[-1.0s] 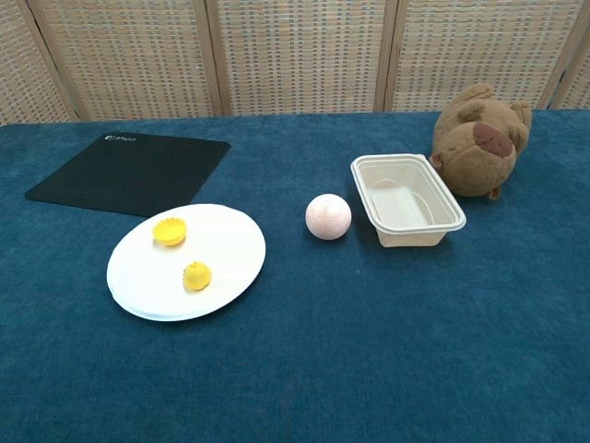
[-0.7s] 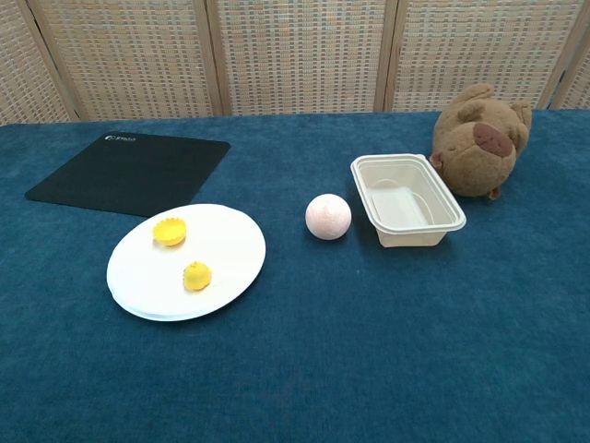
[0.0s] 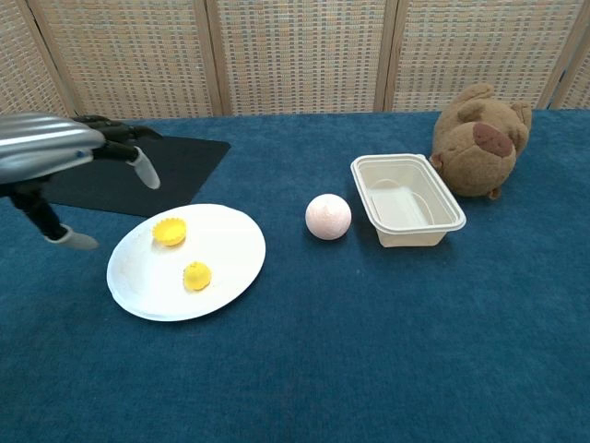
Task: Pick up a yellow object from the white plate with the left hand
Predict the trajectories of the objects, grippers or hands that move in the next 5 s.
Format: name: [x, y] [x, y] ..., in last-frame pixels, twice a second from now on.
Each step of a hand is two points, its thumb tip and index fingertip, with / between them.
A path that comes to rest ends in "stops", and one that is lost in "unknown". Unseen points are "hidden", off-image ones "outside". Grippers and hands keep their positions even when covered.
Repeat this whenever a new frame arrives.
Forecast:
small yellow rounded toy: [196, 276] [196, 276] [196, 276] [197, 275] [198, 268] [187, 242] [166, 215] [165, 218] [170, 228] stops
five-fingered robot hand: [96, 245]/[155, 186] [171, 273]/[208, 242] [172, 285]/[206, 257] [183, 285]/[212, 259] [189, 279]/[209, 258] [179, 253]/[198, 235] [158, 226]/[175, 209] [158, 229]/[173, 211] [155, 233]/[195, 184] [38, 173]/[81, 68] outside

